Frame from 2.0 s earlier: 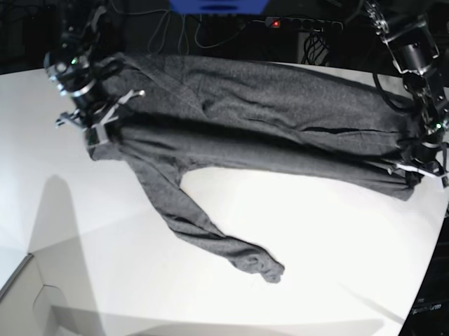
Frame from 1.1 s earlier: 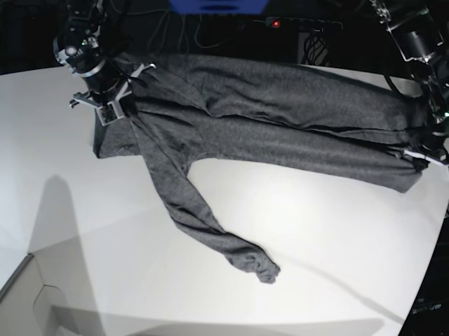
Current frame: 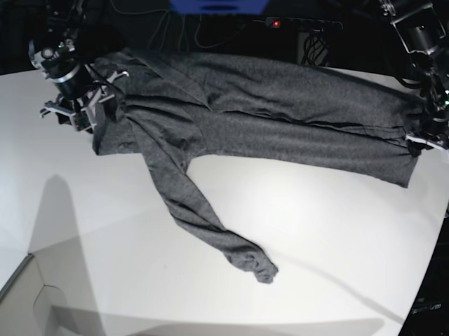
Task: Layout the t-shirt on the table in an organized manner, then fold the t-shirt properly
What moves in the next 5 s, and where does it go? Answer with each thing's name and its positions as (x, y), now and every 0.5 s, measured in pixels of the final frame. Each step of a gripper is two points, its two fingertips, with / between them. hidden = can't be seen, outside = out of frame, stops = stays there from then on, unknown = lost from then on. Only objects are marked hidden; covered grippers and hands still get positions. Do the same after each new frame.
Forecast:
grey long-sleeved t-shirt: (242, 128) (241, 133) (240, 138) (240, 141) (240, 141) (240, 141) (240, 141) (240, 141) (240, 141) (241, 141) (243, 138)
robot's left gripper: (423, 148)/(411, 153) (423, 148)/(411, 154) (422, 151)/(410, 157) (428, 144)/(418, 152) (428, 144)/(419, 153) (427, 148)/(417, 156) (435, 132)/(424, 141) (444, 117)/(434, 126) (440, 110)/(430, 119) stops
robot's right gripper: (114, 120)/(94, 129) (129, 125)/(106, 134) (136, 115)/(117, 121) (117, 147)/(99, 151) (101, 142)/(82, 150) (122, 172)/(100, 181) (185, 224)/(164, 235) (196, 231)/(177, 241) (186, 231)/(166, 238) (182, 232)/(178, 233) (200, 244)/(198, 245)

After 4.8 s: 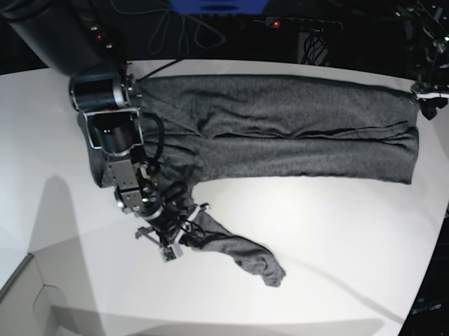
grey long-sleeved t-shirt: (241, 141) (245, 135) (247, 131) stops
robot's left gripper: (438, 109)/(428, 118) (438, 111)/(427, 120) (438, 110)/(428, 119) outside/(438, 136) (439, 146)/(429, 155) (342, 225)/(326, 228) (291, 220)/(276, 221) (300, 217)/(298, 217) (396, 197)/(395, 198) (425, 155)/(425, 155) (422, 148)/(415, 156)
robot's right gripper: (193, 241)/(192, 242) (259, 221)/(257, 223) (299, 139)/(298, 141) (305, 124)/(303, 126) (300, 117)/(281, 139) (207, 136)/(183, 153) (194, 128)/(170, 143) (195, 129)/(171, 144) (196, 131)/(172, 146) (206, 126)/(182, 142) (206, 114)/(182, 130)

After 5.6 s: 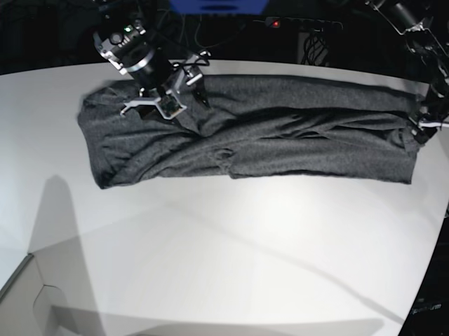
grey long-sleeved t-shirt: (245, 129) (245, 129) (243, 129) (241, 129) (241, 128) (231, 128) (214, 128) (204, 128) (199, 128) (197, 128) (194, 128)
robot's left gripper: (431, 130)/(418, 143) (412, 135)/(398, 146) (407, 137)/(391, 146) (392, 138)/(389, 139) (399, 145)/(396, 146) (390, 153)/(386, 153) (314, 151)/(310, 149) (273, 145)/(268, 143) (239, 151)/(235, 148) (228, 133)/(224, 130) (218, 130)/(214, 127)
robot's right gripper: (206, 106)/(182, 122) (210, 102)/(186, 118) (210, 98)/(186, 113) (210, 98)/(186, 113) (210, 98)/(186, 113) (210, 98)/(186, 113) (198, 105)/(174, 119) (173, 119)/(148, 131) (166, 122)/(141, 134) (153, 128)/(128, 138) (153, 128)/(128, 138)

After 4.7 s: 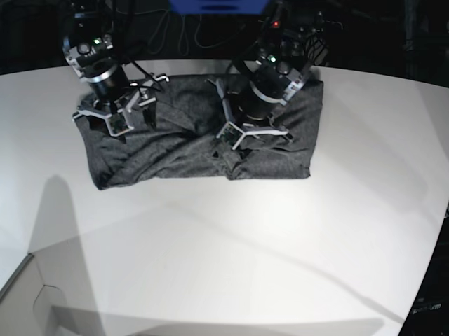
grey long-sleeved t-shirt: (197, 128) (192, 128) (191, 128) (189, 128) (188, 127) (188, 127) (188, 127) (188, 127) (188, 127) (188, 127) (182, 127)
robot's left gripper: (228, 135)/(224, 132) (217, 130)/(213, 127) (216, 142)/(212, 138) (199, 132)/(195, 129) (212, 156)/(195, 140) (232, 139)/(218, 128) (219, 133)/(207, 119) (245, 163)/(231, 154) (192, 182)/(179, 173) (261, 187)/(246, 182) (195, 164)/(182, 156)
robot's right gripper: (153, 128)/(128, 138) (153, 127)/(128, 137) (153, 127)/(127, 137) (152, 128)/(127, 138) (143, 129)/(118, 138) (139, 129)/(114, 138) (97, 142)/(71, 144) (98, 141)/(73, 144) (97, 140)/(72, 142) (92, 132)/(66, 134) (92, 132)/(67, 134)

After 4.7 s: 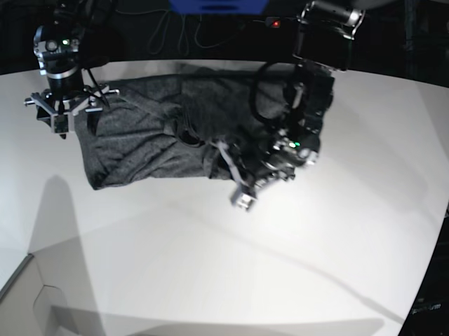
grey long-sleeved t-shirt: (188, 127) (179, 127) (178, 127) (189, 137) (194, 139) (195, 139) (198, 139) (205, 139) (211, 138) (243, 133) (261, 129)
robot's left gripper: (231, 174)/(217, 167) (180, 183)/(166, 175) (216, 188)/(202, 181) (272, 177)/(258, 175) (283, 172)/(269, 170) (282, 165)/(269, 163) (282, 165)/(269, 163) (282, 165)/(269, 163) (282, 165)/(269, 163) (282, 165)/(268, 163) (284, 170)/(270, 167)
robot's right gripper: (92, 132)/(67, 134) (92, 126)/(67, 128) (69, 122)/(41, 122) (89, 116)/(61, 116) (98, 132)/(70, 133) (112, 147)/(85, 146) (105, 157)/(80, 152) (139, 154)/(120, 155) (128, 158)/(126, 158) (232, 148)/(230, 150) (287, 140)/(286, 143)

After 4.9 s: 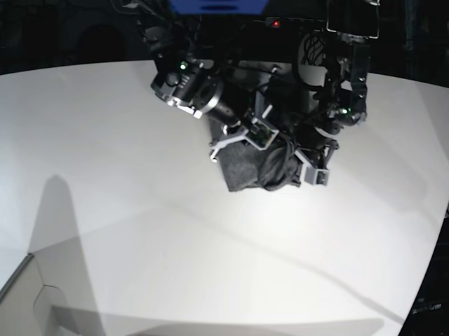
robot's left gripper: (282, 166)/(268, 164) (310, 165)/(296, 164) (336, 147)/(322, 148) (316, 141)/(302, 141) (318, 138)/(304, 137) (354, 127)/(340, 127) (370, 129)/(357, 131) (380, 124)/(367, 126) (410, 129)/(397, 132) (406, 127)/(392, 128) (345, 174)/(325, 173)
robot's right gripper: (287, 135)/(286, 137) (260, 152)/(258, 154) (267, 165)/(264, 167) (292, 175)/(290, 177) (305, 164)/(300, 174) (273, 170)/(251, 194) (257, 133)/(235, 154) (258, 137)/(255, 141) (313, 100)/(312, 101) (326, 72)/(316, 94) (246, 106)/(228, 126)

